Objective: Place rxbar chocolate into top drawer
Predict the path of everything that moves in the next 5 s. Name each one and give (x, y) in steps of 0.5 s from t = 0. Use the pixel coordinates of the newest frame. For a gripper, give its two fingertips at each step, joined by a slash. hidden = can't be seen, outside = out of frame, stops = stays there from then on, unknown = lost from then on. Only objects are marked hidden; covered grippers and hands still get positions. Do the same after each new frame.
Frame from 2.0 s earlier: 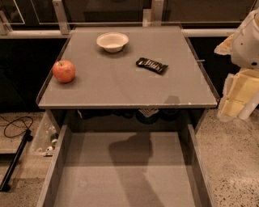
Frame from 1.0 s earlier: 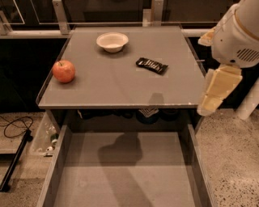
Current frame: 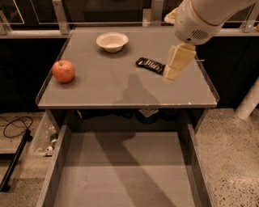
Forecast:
robot gripper: (167, 82)/(166, 19) (163, 78)/(163, 23) (159, 74)/(161, 27) (155, 77)/(165, 37) (152, 77)/(167, 47) (149, 75)/(166, 53) (146, 74)/(163, 53) (144, 75)/(162, 53) (144, 76)/(163, 55) (144, 75)/(161, 56) (146, 71)/(158, 57)

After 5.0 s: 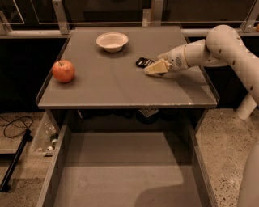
black rxbar chocolate bar: (152, 65) (151, 65) (151, 65) (151, 65) (155, 64) (161, 63) (168, 61) (179, 72) (183, 87) (183, 104) (183, 110)
robot gripper: (146, 71)/(158, 57) (149, 67)/(156, 58) (149, 66)/(155, 59) (149, 66)/(155, 59) (154, 66)/(159, 57) (161, 65)/(166, 56) (168, 64)/(173, 54) (180, 75)/(186, 64) (185, 91)/(190, 79) (187, 108)/(189, 96) (186, 114)/(188, 102)

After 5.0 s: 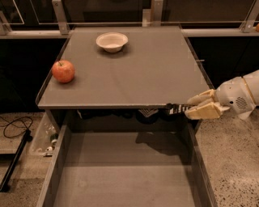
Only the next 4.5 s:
black rxbar chocolate bar: (183, 110) (175, 119) (167, 134) (159, 140) (151, 146) (149, 148) (144, 153) (140, 156) (139, 156) (138, 156)
robot gripper: (186, 114)/(188, 102) (177, 123)/(180, 110) (168, 140)/(172, 125) (160, 146)/(162, 130) (152, 152)/(154, 137) (150, 154)/(152, 139) (144, 158)/(147, 144) (140, 160)/(143, 147) (138, 160)/(142, 148) (137, 161)/(141, 148)

